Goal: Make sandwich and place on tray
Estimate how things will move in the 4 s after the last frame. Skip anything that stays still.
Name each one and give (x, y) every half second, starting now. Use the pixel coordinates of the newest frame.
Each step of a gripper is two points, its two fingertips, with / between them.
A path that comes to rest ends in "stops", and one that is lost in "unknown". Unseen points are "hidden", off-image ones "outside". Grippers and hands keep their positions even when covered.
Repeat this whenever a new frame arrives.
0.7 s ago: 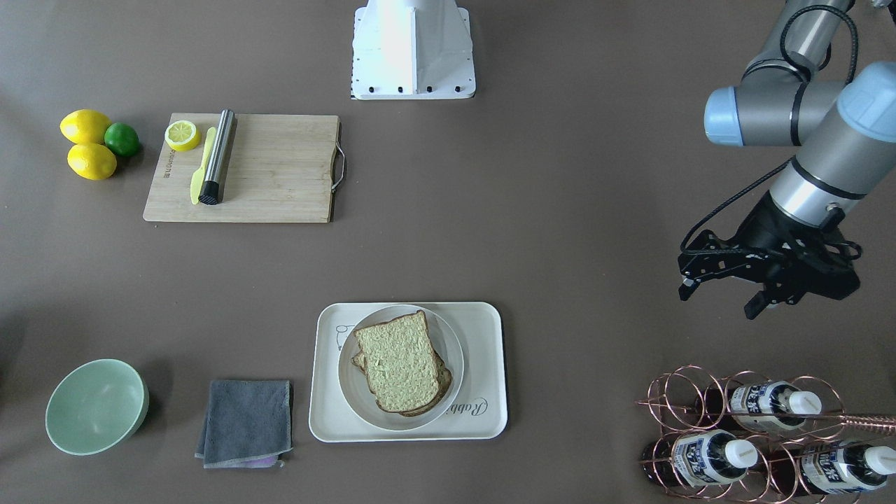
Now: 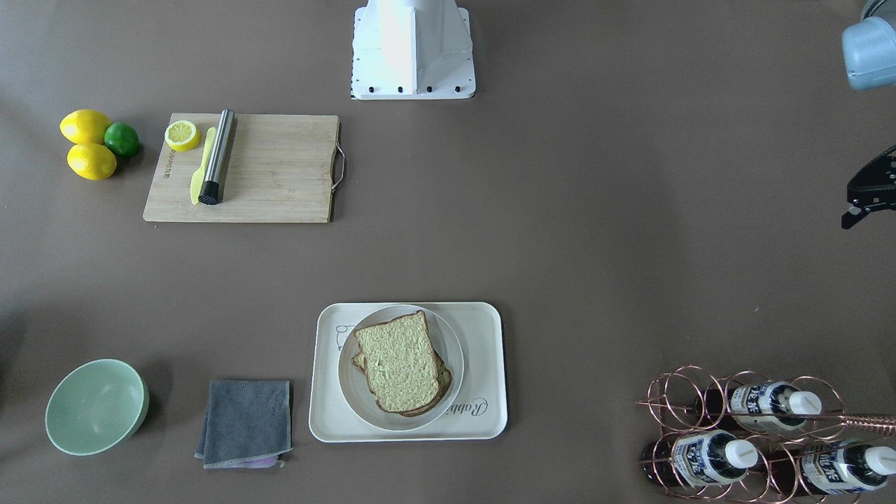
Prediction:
robot's left gripper: outside/(845, 227) outside outside outside outside stops

